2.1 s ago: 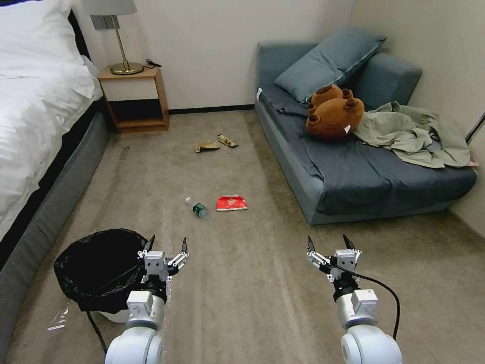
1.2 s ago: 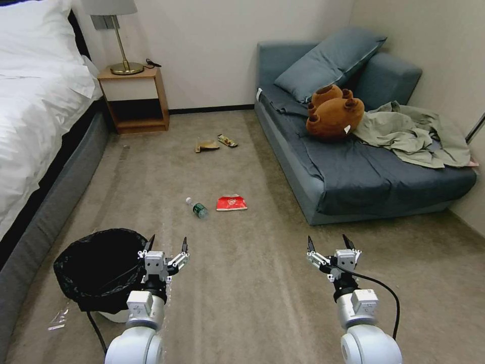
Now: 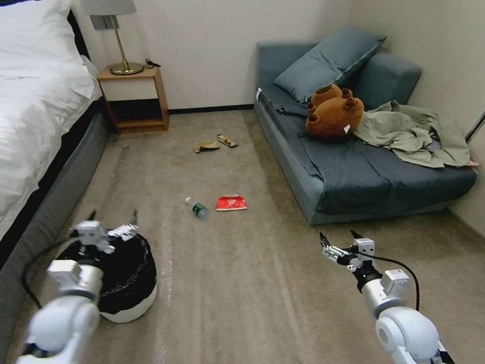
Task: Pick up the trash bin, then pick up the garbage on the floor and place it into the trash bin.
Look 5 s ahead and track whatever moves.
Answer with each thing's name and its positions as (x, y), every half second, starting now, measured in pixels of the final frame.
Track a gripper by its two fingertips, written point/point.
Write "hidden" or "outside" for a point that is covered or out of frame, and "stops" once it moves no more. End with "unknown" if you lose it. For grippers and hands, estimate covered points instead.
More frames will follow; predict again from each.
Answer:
white trash bin with black liner: (105, 275) (105, 275) (105, 275) (105, 275) (105, 275) (105, 275) (106, 275) (106, 275) (110, 274) (114, 270) (107, 253)
robot's left gripper: (96, 212)/(133, 211) (73, 196)/(112, 196) (59, 207)/(99, 205) (41, 235)/(82, 229) (26, 245)/(68, 238) (40, 269)/(78, 261) (49, 276)/(85, 267) (61, 276)/(82, 269) (74, 273)/(79, 271) (80, 262)/(83, 261) (70, 238)/(72, 238)
robot's right gripper: (352, 232)/(320, 234) (371, 215)/(337, 220) (368, 218)/(334, 223) (369, 221)/(335, 226) (365, 224)/(332, 228) (359, 226)/(326, 229) (354, 223)/(321, 228) (352, 222)/(320, 227) (351, 224)/(319, 229) (349, 227)/(318, 231) (345, 227)/(314, 235)

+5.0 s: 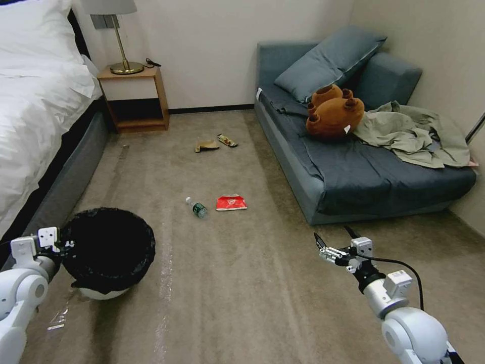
white trash bin with black liner: (107, 253) (95, 241) (93, 239) (90, 239) (88, 236) (86, 234) (86, 234) (82, 234) (78, 235) stops
red wrapper: (231, 202) (231, 202) (231, 206) (230, 217) (230, 230) (230, 238) (229, 248) (229, 258) (229, 269) (229, 281) (228, 294)
plastic bottle with green label: (197, 208) (197, 208) (196, 211) (195, 223) (193, 236) (191, 246) (189, 255) (187, 266) (186, 278) (183, 291) (180, 305)
robot's left gripper: (70, 238)/(72, 238) (54, 226)/(56, 225) (54, 225)/(56, 224) (51, 224)/(53, 224) (50, 222)/(51, 222) (49, 220)/(51, 220) (46, 221)/(48, 221) (43, 221)/(45, 221) (34, 222)/(36, 222) stops
robot's right gripper: (345, 227)/(314, 235) (338, 227)/(309, 235) (336, 226)/(308, 235) (329, 226)/(302, 236) (321, 231)/(293, 242) (307, 234)/(282, 249) (292, 239)/(268, 257) (282, 236)/(258, 254) (268, 230)/(245, 249) (262, 230)/(240, 250) (256, 233)/(234, 253)

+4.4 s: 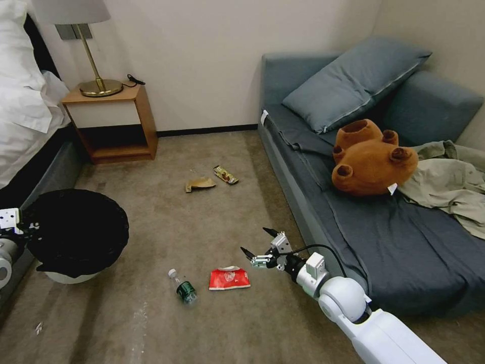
white trash bin with black liner: (77, 235) (79, 237) (81, 239) (84, 242) (89, 248) (92, 253) (91, 251) (89, 249) (100, 245) (110, 244) (115, 244)
red wrapper: (229, 278) (228, 291) (227, 304) (226, 315) (226, 315) (226, 315) (226, 318) (226, 320) (219, 268) (194, 229) (154, 219)
plastic bottle with green label: (183, 288) (180, 302) (177, 316) (175, 328) stops
robot's left gripper: (36, 223)/(38, 223) (35, 223)/(37, 222) (35, 225)/(37, 224) (45, 230)/(47, 230) (56, 243)/(58, 243) (54, 242)/(56, 242) (54, 241)/(56, 241) (52, 238)/(53, 238) (62, 236)/(64, 235) (78, 233)/(80, 232) (83, 232)/(84, 232)
robot's right gripper: (263, 230)/(241, 249) (257, 232)/(235, 252) (247, 238)/(226, 258) (238, 253)/(221, 279) (226, 281)/(221, 312) (224, 290)/(222, 320) (227, 309)/(226, 325) (227, 318)/(227, 318) (223, 277)/(223, 277) (187, 210)/(187, 210) (144, 212)/(144, 212)

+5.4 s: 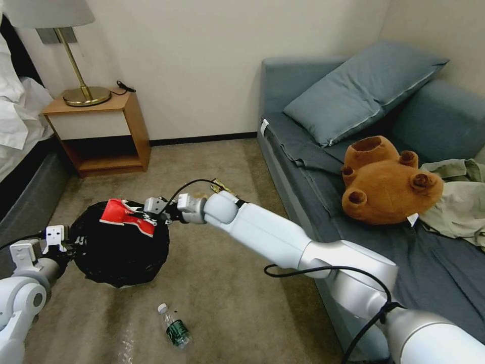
white trash bin with black liner: (119, 243) (116, 244) (106, 247) (99, 243) (95, 241) (93, 241) (94, 241) stops
red wrapper: (128, 216) (123, 267) (114, 271) (107, 267) (103, 265) (101, 265) (102, 265) stops
plastic bottle with green label: (175, 328) (175, 328) (175, 328) (175, 328) (175, 328) (175, 328) (175, 328) (175, 328) (175, 328) (174, 323) (173, 293)
robot's left gripper: (86, 234)/(87, 234) (83, 234)/(85, 234) (71, 238)/(73, 237) (63, 234)/(64, 233) (59, 231)/(61, 231) (56, 230)/(58, 230) (61, 231)/(62, 231) stops
robot's right gripper: (129, 213)/(129, 216) (122, 205)/(117, 227) (151, 190)/(134, 220) (186, 237)/(165, 261) (179, 285)/(159, 314) (179, 312)/(158, 343) (174, 324)/(154, 357) (178, 321)/(158, 351) (188, 317)/(170, 344) (188, 319)/(177, 335) (184, 304)/(180, 309)

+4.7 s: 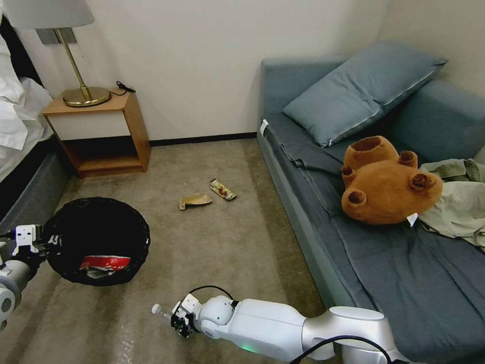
white trash bin with black liner: (97, 241) (97, 244) (97, 246) (105, 246) (110, 247) (110, 248) (107, 248) (98, 242) (74, 234) (57, 229) (50, 235)
red wrapper: (105, 265) (105, 267) (106, 269) (115, 269) (120, 269) (121, 270) (119, 270) (114, 265) (94, 257) (79, 252) (71, 258)
plastic bottle with green label: (174, 320) (172, 275) (169, 229) (138, 202) (113, 223) (105, 230) hidden hidden hidden hidden hidden
robot's left gripper: (61, 231)/(63, 231) (56, 230)/(57, 230) (60, 236)/(62, 235) (70, 236)/(71, 236) (77, 237)/(79, 237) (77, 239)/(79, 238) (75, 239)/(77, 239) (66, 239)/(67, 238) (36, 234)/(38, 234) (13, 230)/(14, 229) (1, 236)/(3, 235)
robot's right gripper: (184, 321)/(178, 330) (188, 276)/(184, 281) (178, 233)/(174, 238) (152, 200)/(147, 206) (124, 233)/(120, 239) (122, 231)/(111, 246) (118, 224)/(95, 256) (129, 180)/(95, 198) (194, 165)/(166, 171) (224, 181)/(198, 186) (226, 179)/(200, 184)

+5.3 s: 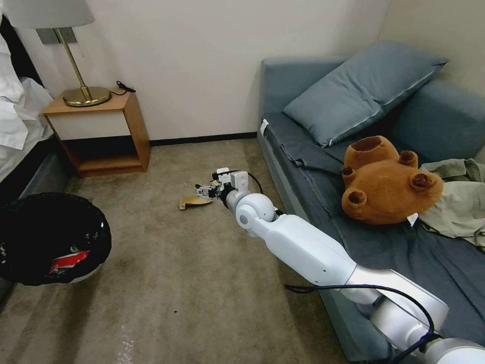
white trash bin with black liner: (48, 239) (52, 239) (58, 244) (58, 246) (59, 246) (60, 246) (60, 246) (59, 246) (61, 254) (52, 256) (65, 250)
red wrapper: (69, 262) (74, 262) (79, 267) (79, 268) (80, 268) (81, 268) (81, 268) (80, 268) (80, 275) (71, 278) (85, 271)
robot's left gripper: (4, 241)/(5, 240) (8, 241)/(10, 240) (17, 245)/(19, 244) (18, 247)/(19, 246) (20, 247)/(22, 246) (21, 247)/(23, 246) (20, 247)/(22, 246) (19, 247)/(20, 246) (18, 255)/(20, 254) (8, 256)/(10, 255) (26, 247)/(28, 247)
robot's right gripper: (222, 181)/(196, 186) (221, 181)/(195, 186) (221, 183)/(195, 188) (215, 186)/(189, 192) (215, 187)/(189, 194) (214, 188)/(188, 194) (213, 189)/(188, 196) (212, 193)/(187, 200) (209, 206)/(184, 216) (194, 226)/(172, 243) (184, 255)/(172, 281)

